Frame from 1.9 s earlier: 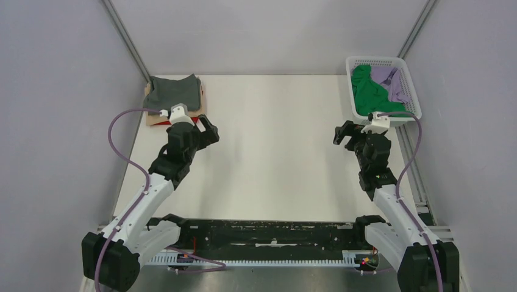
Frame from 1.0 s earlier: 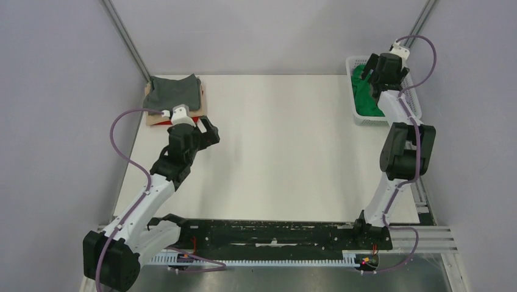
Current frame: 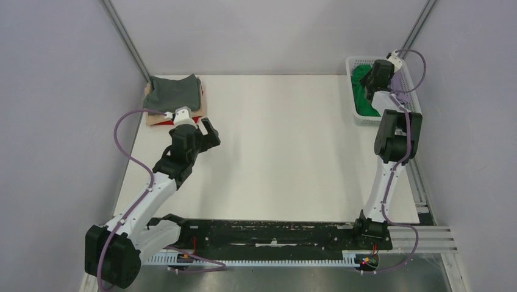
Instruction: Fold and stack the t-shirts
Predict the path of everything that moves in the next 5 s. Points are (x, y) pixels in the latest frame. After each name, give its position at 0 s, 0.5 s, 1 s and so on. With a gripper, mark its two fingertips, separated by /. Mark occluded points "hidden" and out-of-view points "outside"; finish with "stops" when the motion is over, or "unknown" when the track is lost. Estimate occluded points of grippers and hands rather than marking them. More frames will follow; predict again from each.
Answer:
green t-shirt: (372, 94) (372, 74) (320, 75) (262, 120) (266, 137) (269, 145) (269, 145) (269, 145) (269, 144) (268, 140) (268, 136)
robot's left gripper: (195, 139)/(216, 132) (196, 138)/(217, 131) (195, 138)/(215, 131) (193, 139)/(214, 132) (198, 147)/(219, 140) (202, 156)/(221, 146) (210, 148)/(221, 141) (219, 142)/(219, 142) (219, 143)/(219, 143) (213, 137)/(213, 137) (204, 117)/(204, 117)
robot's right gripper: (367, 78)/(367, 78) (383, 23)/(383, 23) (318, 7)/(318, 7) (296, 54)/(296, 54) (329, 129)/(336, 128) (295, 138)/(315, 128) (279, 160)/(294, 144) (271, 169)/(283, 154) (274, 159)/(274, 158) (290, 143)/(290, 142) (319, 123)/(319, 123)

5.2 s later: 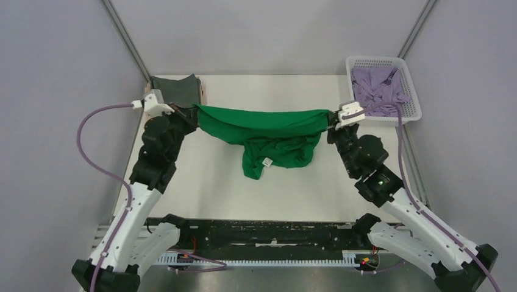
green t-shirt: (267, 135) (259, 144) (261, 155) (263, 154) (265, 151) (265, 150) (265, 150) (263, 149) (259, 147) stops
robot's left gripper: (195, 106)/(195, 106) (137, 100)/(137, 100) (149, 66)/(149, 66) (214, 87)/(215, 87) (209, 86)/(227, 80) (206, 86)/(226, 79) (221, 143)/(240, 136) (232, 139)/(250, 131) (263, 114)/(278, 108) (250, 110)/(268, 107) (238, 160)/(257, 156)
robot's right gripper: (328, 111)/(328, 111) (369, 90)/(369, 90) (355, 58)/(355, 58) (320, 83)/(320, 83) (304, 78)/(325, 74) (314, 85)/(338, 82) (299, 140)/(319, 136) (273, 175)/(289, 164) (229, 198)/(236, 178) (283, 144)/(303, 138) (289, 141)/(309, 137)

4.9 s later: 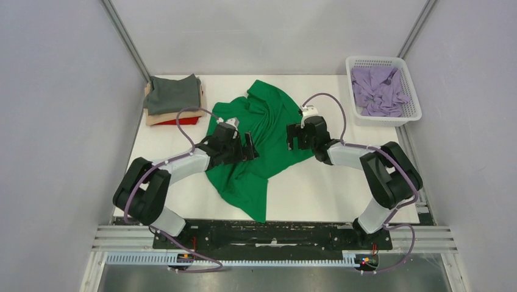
green t-shirt: (258, 147) (268, 135) (274, 128) (274, 128) (274, 128) (274, 128) (274, 128) (274, 128) (272, 121) (271, 133) (254, 154)
robot's left gripper: (239, 158)/(258, 154) (249, 132)/(267, 127) (233, 131)/(253, 127) (200, 174)/(220, 167) (204, 179)/(219, 173) (218, 168)/(218, 168) (217, 173)/(217, 173) (219, 170)/(219, 170) (214, 124)/(214, 124) (154, 70)/(154, 70) (98, 73)/(98, 73)
robot's right gripper: (288, 140)/(308, 136) (294, 158)/(314, 155) (293, 160)/(314, 155) (301, 166)/(323, 162) (303, 171)/(325, 166) (304, 173)/(325, 168) (303, 177)/(322, 172) (309, 176)/(310, 175) (317, 133)/(317, 133) (372, 87)/(372, 87) (394, 81)/(395, 81)

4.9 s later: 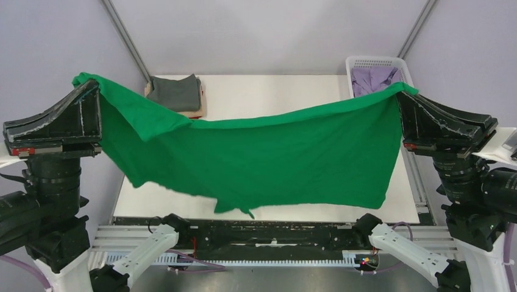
green t-shirt: (255, 153) (246, 160) (268, 164) (270, 160) (270, 160) (270, 158) (269, 150) (268, 142) (268, 141) (268, 157) (268, 166)
robot's left gripper: (96, 74)/(96, 74) (164, 43)/(164, 43) (215, 92)/(216, 92) (215, 81)/(235, 76) (231, 101)/(248, 94) (240, 101)/(255, 92) (253, 77)/(264, 67) (238, 79)/(255, 71) (230, 127)/(247, 120) (221, 161)/(239, 152) (225, 142)/(242, 132)
robot's right gripper: (398, 83)/(399, 83) (356, 74)/(356, 74) (334, 103)/(334, 103) (315, 92)/(337, 93) (302, 115)/(322, 113) (301, 123)/(321, 121) (302, 123)/(322, 122) (306, 125)/(327, 125) (308, 144)/(328, 143) (313, 159)/(333, 159) (312, 159)/(333, 159)

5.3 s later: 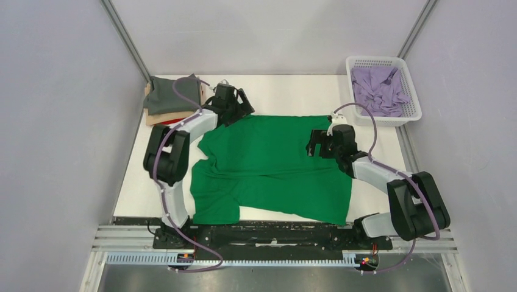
green t-shirt: (268, 166) (268, 166) (268, 165) (268, 164) (268, 163) (269, 155) (270, 144) stops
robot's left gripper: (236, 120)/(253, 110) (243, 114)/(258, 104) (256, 97)/(269, 87) (252, 99)/(268, 91) (228, 123)/(248, 118) (230, 119)/(249, 115) (228, 102)/(245, 96) (227, 109)/(246, 104) (214, 168)/(237, 165) (209, 208)/(227, 205) (214, 216)/(225, 213)
robot's right gripper: (307, 147)/(327, 147) (309, 146)/(329, 146) (310, 143)/(331, 143) (309, 132)/(330, 133) (311, 133)/(332, 134) (309, 120)/(329, 122) (308, 103)/(327, 105) (312, 110)/(332, 112) (322, 134)/(342, 138) (331, 139)/(351, 144) (337, 141)/(358, 148)

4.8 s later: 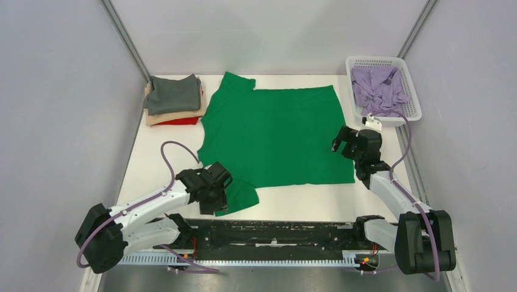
green t-shirt: (271, 140) (271, 140) (271, 140) (271, 140) (271, 140) (271, 141) (272, 145) (273, 140) (275, 131) (275, 127) (275, 126)
robot's left gripper: (213, 213)/(225, 210) (218, 215)/(223, 214) (225, 206)/(225, 206) (228, 202)/(228, 202) (227, 205)/(227, 205) (224, 207)/(224, 207) (225, 206)/(225, 206) (242, 176)/(242, 176) (232, 138)/(232, 138) (233, 123)/(233, 123) (218, 112)/(236, 106)
robot's right gripper: (334, 140)/(355, 147) (342, 146)/(364, 155) (345, 169)/(360, 175) (346, 174)/(352, 176) (346, 180)/(353, 182) (349, 185)/(350, 185) (351, 193)/(351, 193) (344, 175)/(344, 175) (348, 150)/(348, 150) (347, 141)/(347, 141) (339, 126)/(359, 133)

